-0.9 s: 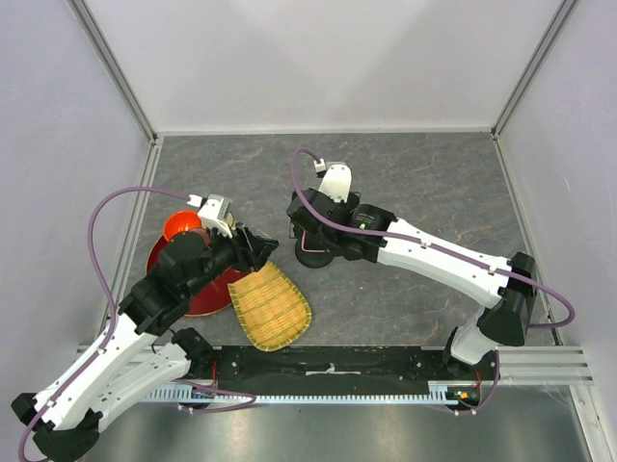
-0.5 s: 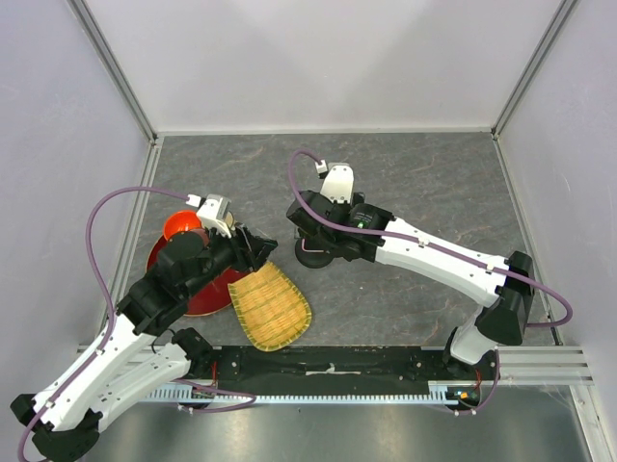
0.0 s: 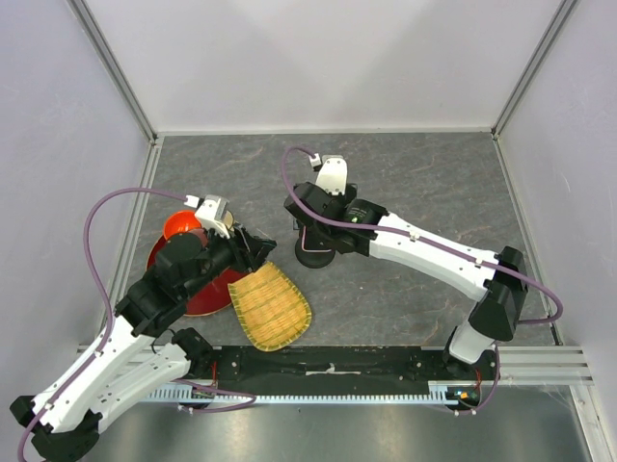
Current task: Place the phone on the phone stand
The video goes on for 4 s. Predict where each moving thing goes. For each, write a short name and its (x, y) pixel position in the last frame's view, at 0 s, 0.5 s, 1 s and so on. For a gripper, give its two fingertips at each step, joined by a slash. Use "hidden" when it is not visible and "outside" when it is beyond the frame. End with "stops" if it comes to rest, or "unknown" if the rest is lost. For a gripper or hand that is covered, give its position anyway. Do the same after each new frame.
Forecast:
black phone with pink case: (316, 228) hidden hidden hidden (436, 172) (483, 151) (481, 140) (479, 130) (478, 127)
black phone stand with round base: (314, 245) (314, 245) (314, 245) (349, 228) (428, 193) (473, 172) (470, 162) (468, 151) (468, 148)
robot's left gripper: (260, 237)/(275, 240) (260, 237)/(275, 240) (260, 236)/(274, 239) (259, 235)/(273, 239) (259, 235)/(273, 239) (269, 234)/(282, 239) (281, 237)/(292, 241) (279, 237)/(293, 243) (267, 244)/(280, 249)
robot's right gripper: (305, 211)/(338, 211) (307, 209)/(339, 210) (306, 207)/(338, 208) (322, 196)/(353, 196) (460, 140)/(488, 155) (483, 122)/(510, 134) (479, 103)/(506, 111) (479, 95)/(511, 104) (477, 115)/(514, 131)

